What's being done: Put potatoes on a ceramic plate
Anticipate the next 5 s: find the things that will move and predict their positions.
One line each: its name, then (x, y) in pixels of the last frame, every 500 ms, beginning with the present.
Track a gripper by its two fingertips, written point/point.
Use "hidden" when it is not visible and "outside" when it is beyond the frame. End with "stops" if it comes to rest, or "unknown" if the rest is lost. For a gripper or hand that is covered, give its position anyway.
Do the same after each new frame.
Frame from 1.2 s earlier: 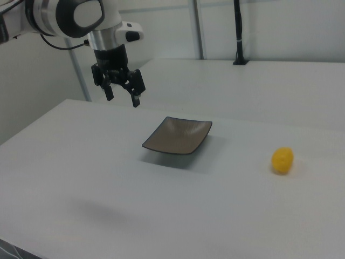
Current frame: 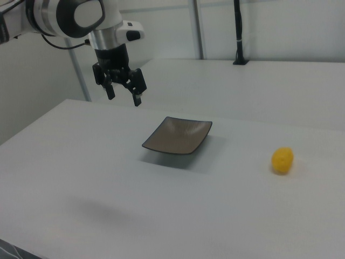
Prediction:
yellow potato: (282, 160) (282, 160) (282, 160) (282, 160) (282, 160) (282, 160) (282, 160) (282, 159) (281, 158) (261, 138) (236, 113)
gripper: (138, 105)/(114, 99) (165, 101)/(142, 95) (216, 91)/(193, 85) (260, 103)/(237, 96) (283, 124)/(259, 115) (287, 140)/(264, 131) (290, 154)/(267, 146) (291, 163)/(269, 155) (289, 163)/(274, 158) (291, 144)/(276, 139) (269, 110)/(252, 106)

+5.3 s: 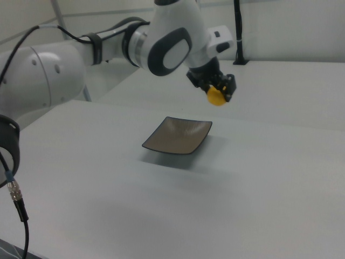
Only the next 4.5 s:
yellow potato: (218, 94) (191, 99) (172, 106) (175, 116) (175, 128) (175, 137) (176, 138) stops
gripper: (230, 100)/(213, 96) (194, 100)/(178, 96) (180, 110)/(167, 106) (184, 120)/(172, 116) (186, 132)/(174, 128) (187, 137)/(169, 131) (181, 118)/(162, 111) (152, 106)/(131, 98) (121, 107)/(98, 100) (126, 105)/(104, 99)

